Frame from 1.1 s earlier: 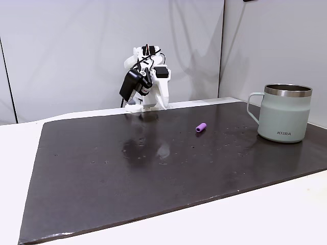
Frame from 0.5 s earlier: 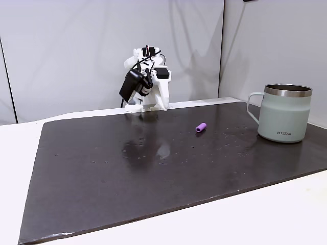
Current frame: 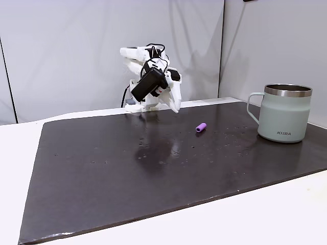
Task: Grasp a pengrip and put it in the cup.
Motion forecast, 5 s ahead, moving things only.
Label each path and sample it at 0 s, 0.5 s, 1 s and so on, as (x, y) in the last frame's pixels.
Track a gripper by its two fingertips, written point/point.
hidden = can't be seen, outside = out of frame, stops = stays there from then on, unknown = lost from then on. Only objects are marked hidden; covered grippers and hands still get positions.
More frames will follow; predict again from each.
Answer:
purple pen grip: (201, 128) (201, 128) (201, 128) (201, 128) (201, 128) (202, 122) (206, 101) (245, 60) (279, 64) (289, 77) hidden
white robot gripper: (177, 112)/(178, 111) (186, 121)/(189, 120) (202, 115)/(206, 113) (200, 119)/(210, 117) (197, 125)/(207, 124) (197, 123)/(205, 125) (203, 102)/(207, 103) (241, 59)/(247, 60) (274, 65)/(282, 63) (285, 79)/(292, 76) (287, 79)/(307, 62)

